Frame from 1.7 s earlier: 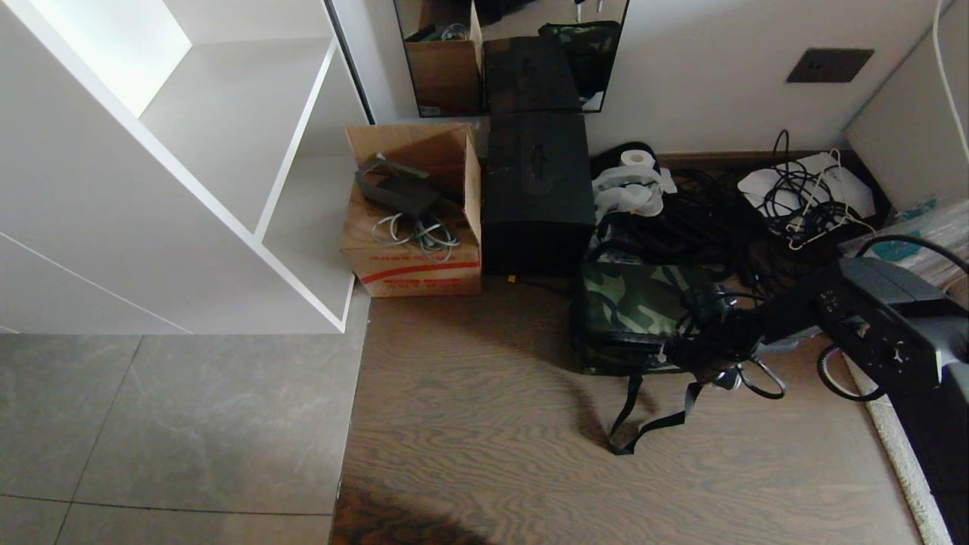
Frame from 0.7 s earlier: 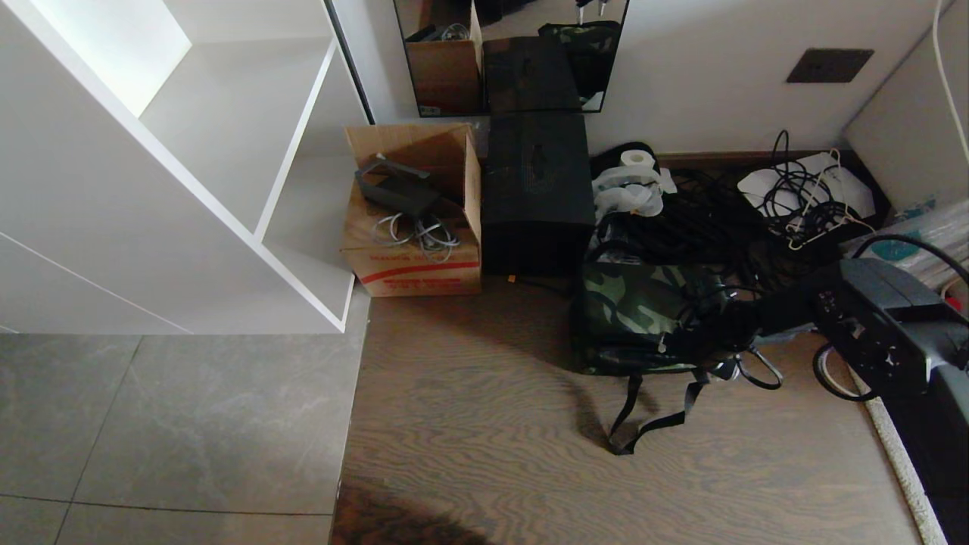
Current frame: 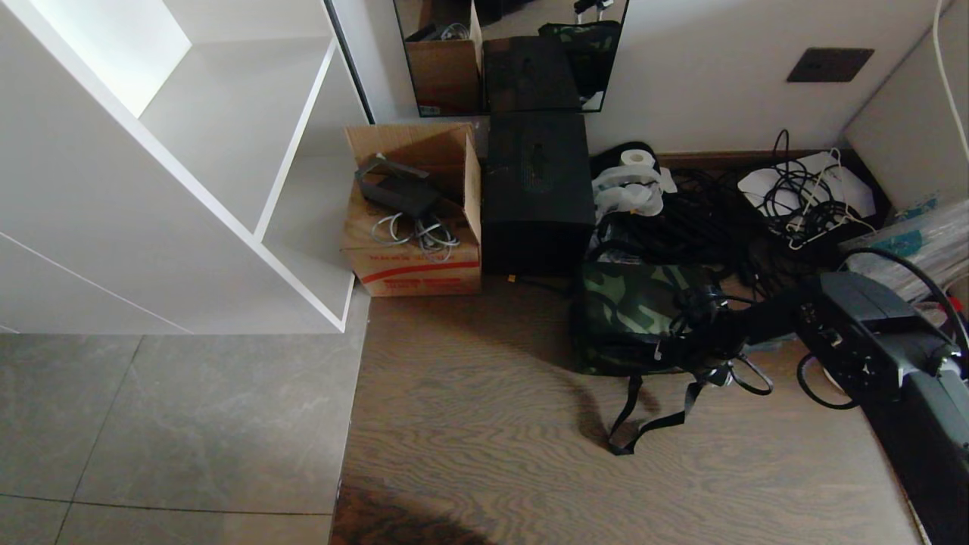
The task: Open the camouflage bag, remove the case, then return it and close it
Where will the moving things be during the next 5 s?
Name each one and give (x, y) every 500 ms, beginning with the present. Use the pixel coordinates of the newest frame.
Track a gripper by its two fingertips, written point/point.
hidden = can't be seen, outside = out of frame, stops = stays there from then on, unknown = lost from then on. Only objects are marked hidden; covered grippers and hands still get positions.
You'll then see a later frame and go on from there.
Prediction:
robot's right gripper: (659, 347)/(708, 370) (654, 347)/(702, 368) (654, 348)/(702, 370) (653, 357)/(703, 377) (653, 351)/(697, 367) (673, 361)/(675, 361) (670, 362)/(671, 362) (656, 372)/(658, 372) (649, 380)/(651, 380) (649, 397)/(650, 398) (644, 396)/(645, 397)

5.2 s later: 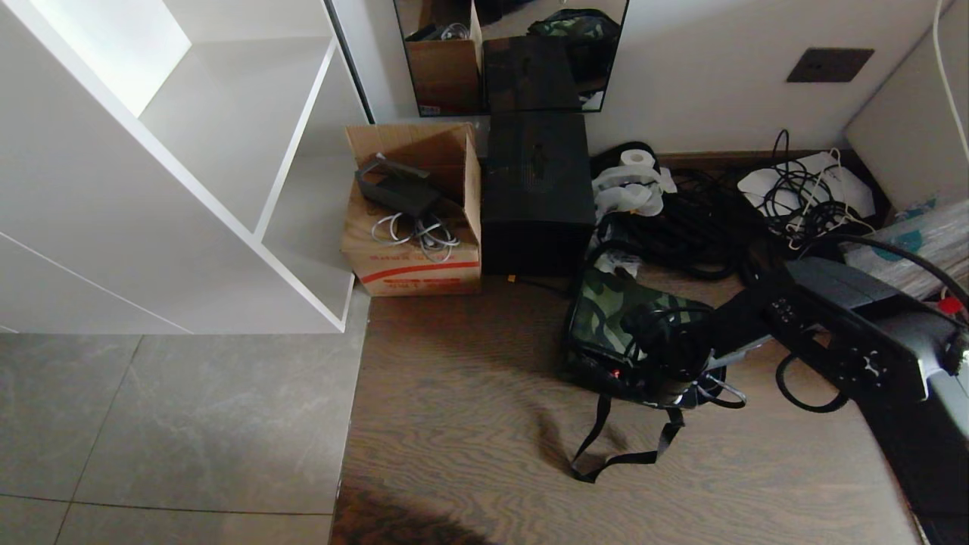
camouflage bag: (645, 336) (645, 336) (645, 336) (645, 336) (644, 336) (631, 331) stops
robot's right gripper: (645, 390)/(646, 390) (676, 339)/(677, 340) (730, 323)/(732, 324) (752, 321)/(753, 322) (725, 325)/(726, 325) (691, 306)/(692, 306) (658, 305)/(659, 305) (684, 306)/(685, 306) (746, 300)/(747, 300) (688, 292)/(689, 293) (675, 310)/(676, 310)

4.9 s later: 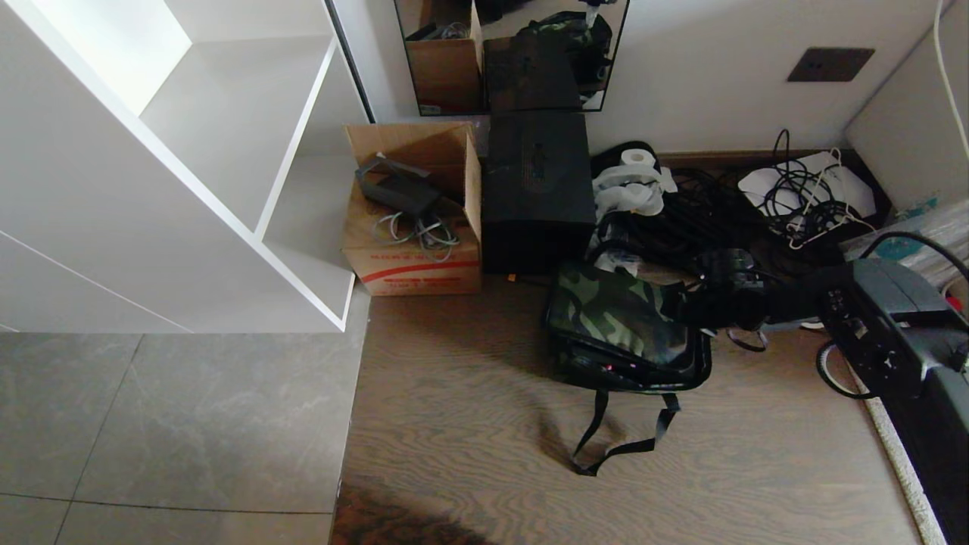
robot's right gripper: (673, 304)/(674, 304) (695, 323)/(696, 324) (699, 313)/(721, 320) (683, 319)/(718, 335) (673, 326)/(712, 347) (665, 314)/(703, 337) (664, 318)/(703, 343) (661, 328)/(701, 352) (655, 330)/(694, 354) (645, 320)/(682, 347) (652, 321)/(667, 334)

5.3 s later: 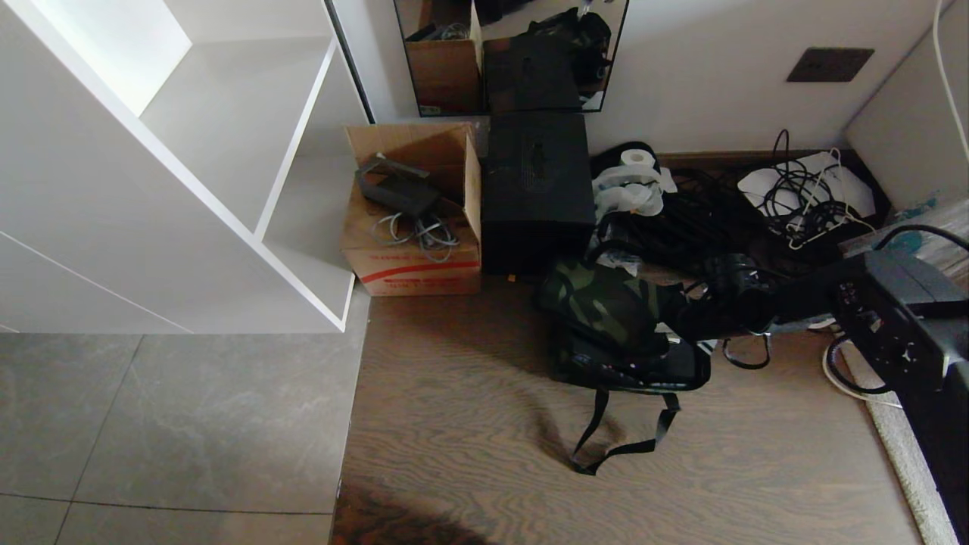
camouflage bag: (624, 325) (628, 324) (629, 316) (629, 307) stops
robot's right gripper: (660, 320)/(662, 321) (676, 278)/(677, 279) (678, 242)/(679, 243) (669, 213)/(686, 229) (666, 200)/(692, 216) (665, 232)/(692, 254) (708, 264)/(709, 265) (833, 351)/(834, 351) outside outside outside

